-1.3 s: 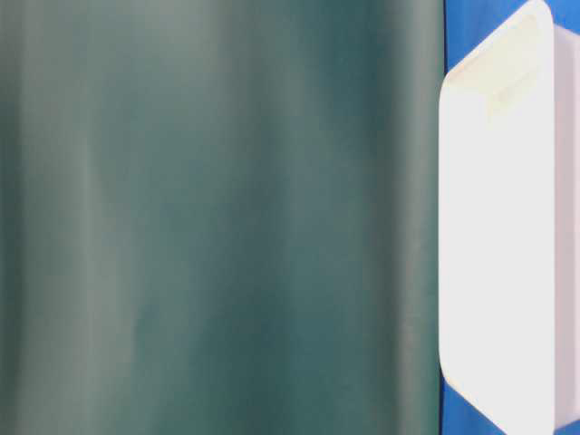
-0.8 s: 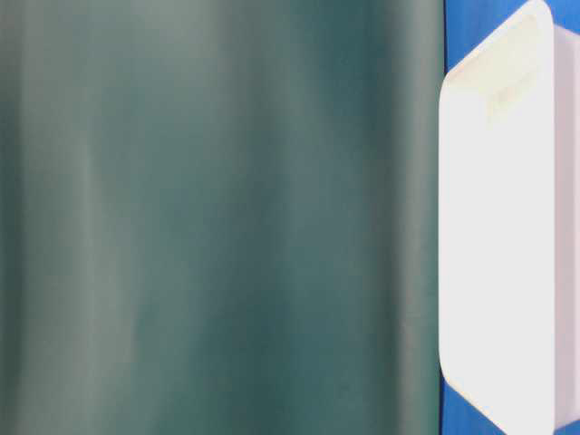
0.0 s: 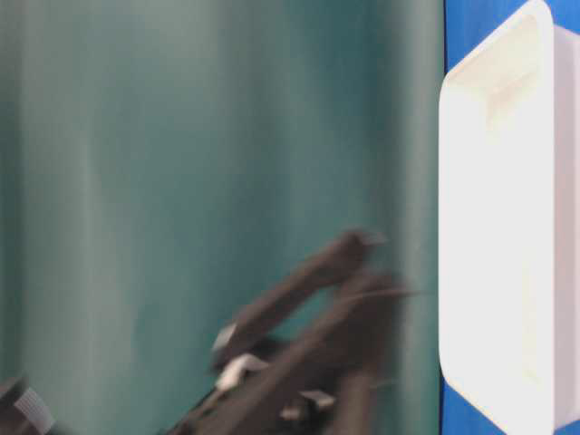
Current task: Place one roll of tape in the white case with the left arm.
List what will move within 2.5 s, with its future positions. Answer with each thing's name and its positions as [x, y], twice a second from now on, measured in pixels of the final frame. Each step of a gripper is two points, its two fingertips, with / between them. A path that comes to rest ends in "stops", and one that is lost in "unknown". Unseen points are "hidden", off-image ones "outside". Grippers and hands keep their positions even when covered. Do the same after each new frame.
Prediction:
red tape roll: hidden hidden hidden hidden [484, 220] [473, 236]
black and white gripper: [373, 238]/[401, 288] outside outside outside [512, 217]/[504, 223] [506, 228]/[497, 231]

